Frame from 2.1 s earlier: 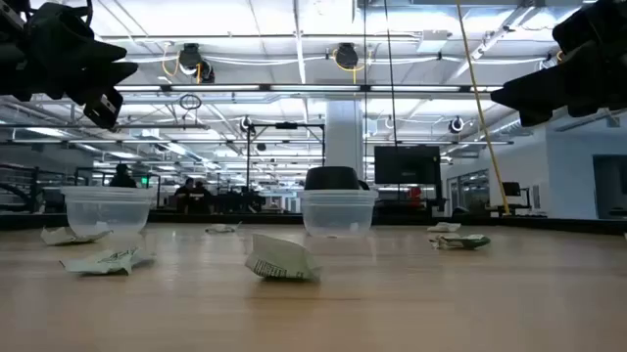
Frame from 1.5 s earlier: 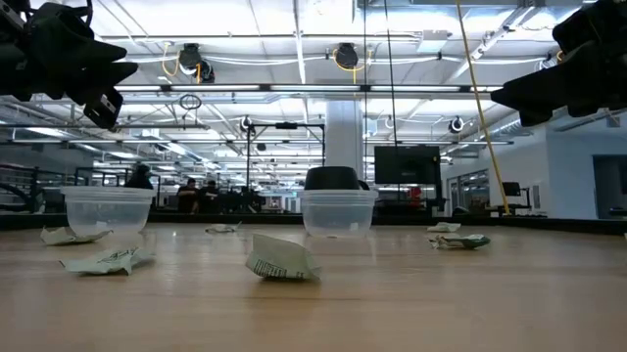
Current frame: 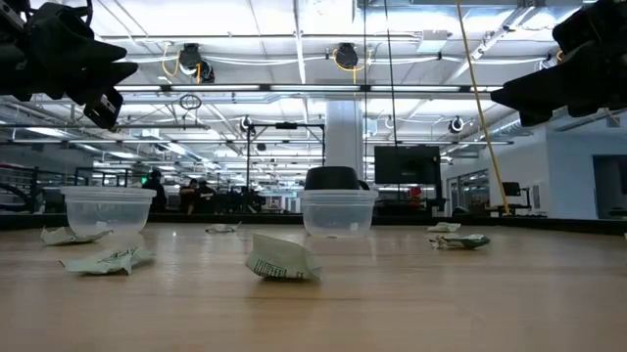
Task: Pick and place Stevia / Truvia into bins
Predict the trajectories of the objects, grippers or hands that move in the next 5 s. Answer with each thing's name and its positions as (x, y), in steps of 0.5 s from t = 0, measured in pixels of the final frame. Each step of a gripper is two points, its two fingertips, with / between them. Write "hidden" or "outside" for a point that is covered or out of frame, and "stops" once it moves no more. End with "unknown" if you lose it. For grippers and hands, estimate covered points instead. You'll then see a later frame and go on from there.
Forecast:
robot's left gripper: (135, 65)/(124, 52) (135, 65)/(124, 52) (153, 47)/(148, 34) (152, 47)/(147, 33) (154, 54)/(149, 42) (153, 57)/(148, 46) (161, 77)/(159, 68) (165, 62)/(165, 54) (185, 73)/(188, 69) (198, 108)/(202, 106) (199, 107)/(203, 104)
robot's right gripper: (509, 102)/(498, 107) (475, 50)/(470, 54) (430, 97)/(428, 97) (418, 95)/(418, 96) (409, 113)/(410, 113) (408, 104)/(409, 103) (409, 108)/(410, 107) (421, 134)/(425, 133) (426, 179)/(432, 177) (440, 206)/(445, 204) (451, 217)/(457, 215)

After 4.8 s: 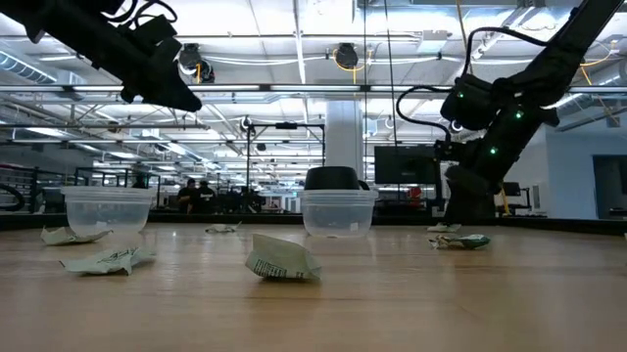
small sweetener packet: (444, 227) (444, 225) (420, 184) (393, 184) (366, 194) (338, 203) (341, 213) (340, 228) stops
robot's left gripper: (198, 108)/(203, 106) (205, 96)/(209, 92) (208, 88)/(213, 85) (208, 88)/(213, 84) (213, 75)/(217, 71) (212, 76)/(217, 73) (212, 77)/(217, 74) (214, 77)/(218, 73) (247, 123)/(250, 120) (252, 186)/(256, 186) (240, 219)/(244, 221)
robot's right gripper: (448, 212)/(453, 209) (456, 219)/(459, 219) (429, 186)/(429, 186) (389, 118)/(389, 118) (342, 151)/(342, 151) (349, 190)/(349, 190) (351, 194)/(351, 193) (345, 190)/(346, 187) (328, 168)/(328, 166) (323, 163)/(323, 161) (323, 163)/(324, 161)

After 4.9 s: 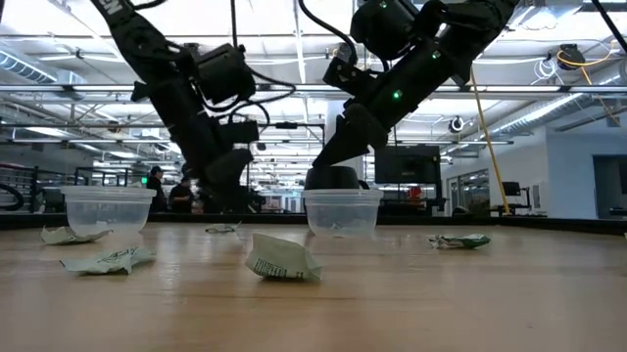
small sweetener packet: (222, 228) (211, 193) (199, 159) (182, 138) (148, 174) (114, 210) (103, 226) stops
clear plastic bin: (108, 210) (108, 210) (108, 210) (107, 210) (101, 210) (95, 209) (99, 209) (105, 209) stops
robot's left gripper: (241, 213)/(246, 214) (238, 227)/(242, 229) (245, 197)/(245, 197) (172, 136)/(172, 136) (116, 197)/(116, 197) (109, 222)/(110, 222) (119, 212)/(123, 213) (169, 130)/(172, 124) (85, 195)/(79, 185) (68, 208)/(57, 207) (74, 205)/(62, 205)

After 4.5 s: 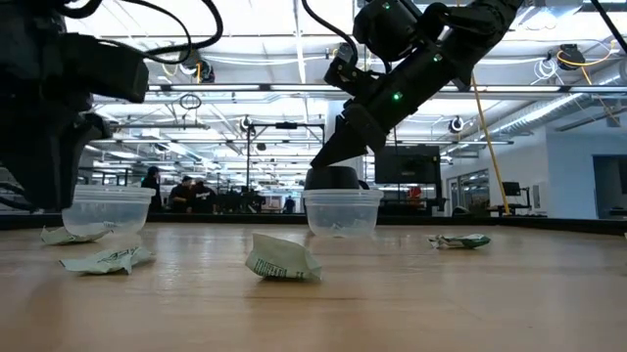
pale green sweetener packet: (73, 236) (74, 235) (75, 235) (76, 235) (81, 231) (120, 117) (99, 183) (101, 204) (111, 208) (114, 214) (114, 217)
robot's left gripper: (68, 208)/(57, 207) (74, 205)/(62, 205) (73, 229)/(62, 230) (68, 242)/(56, 244) (72, 233)/(71, 233) (116, 125)/(116, 125) (88, 198)/(88, 198) (101, 210)/(100, 210) (114, 211)/(113, 211) (118, 210)/(114, 213) (108, 180)/(105, 183)
robot's right gripper: (321, 162)/(322, 160) (321, 162)/(322, 160) (321, 162)/(322, 160) (321, 162)/(322, 160) (321, 162)/(322, 160) (321, 161)/(321, 159) (320, 161)/(321, 159) (320, 161)/(321, 159) (320, 161)/(321, 159) (320, 159)/(321, 157) (380, 92)/(380, 93)

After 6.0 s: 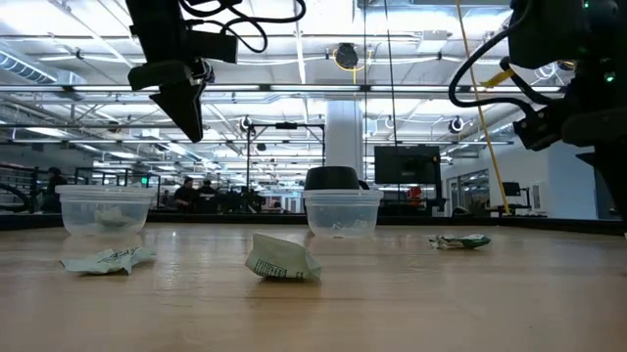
pale green sweetener packet: hidden hidden hidden (460, 192) (347, 165) (341, 209) (340, 220) stops
robot's left gripper: (202, 139)/(200, 141) (204, 138)/(202, 141) (209, 137)/(207, 139) (214, 138)/(212, 140) (218, 136)/(217, 139) (228, 133)/(227, 135) stops
robot's right gripper: outside outside (625, 230)/(625, 230) (381, 111)/(381, 111) (351, 153)/(351, 153) (344, 195)/(344, 195) (344, 199)/(344, 199) (345, 126)/(345, 129) (449, 153)/(440, 157) (465, 188)/(447, 193) (460, 242)/(441, 240)

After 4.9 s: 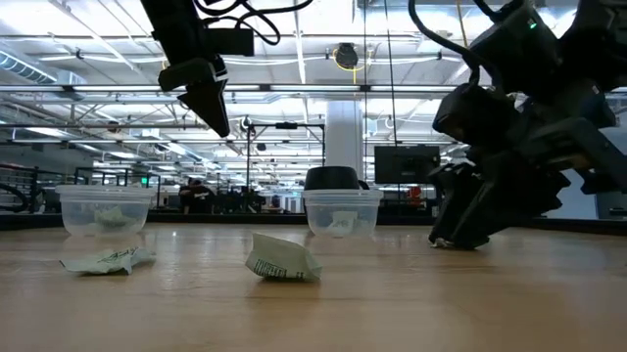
green and white sweetener packet: (458, 242) (439, 238) (431, 235) (407, 148) (360, 135) (341, 199) (342, 215) (342, 222) stops
crumpled pale green sweetener packet: (108, 261) (108, 261) (108, 261) (108, 261) (108, 261) (108, 261) (108, 261) (108, 261) (111, 261) (117, 262) (122, 263)
robot's left gripper: (229, 133)/(228, 136) (229, 133)/(228, 136) (229, 133)/(228, 136) (230, 133)/(229, 135) (241, 128)/(240, 130) (240, 128)/(239, 131) (240, 128)/(239, 131) (243, 129)/(242, 127) (177, 141)/(161, 131) (162, 169)/(143, 161) (149, 218)/(129, 211)
robot's right gripper: (461, 237)/(443, 236) (455, 252)/(436, 246) (444, 245)/(437, 243) (398, 137)/(398, 137) (344, 139)/(344, 139) (343, 196)/(343, 195) (340, 194)/(340, 192) (332, 118)/(333, 120) (364, 120)/(362, 122) (364, 124)/(362, 125) (359, 111)/(357, 113)

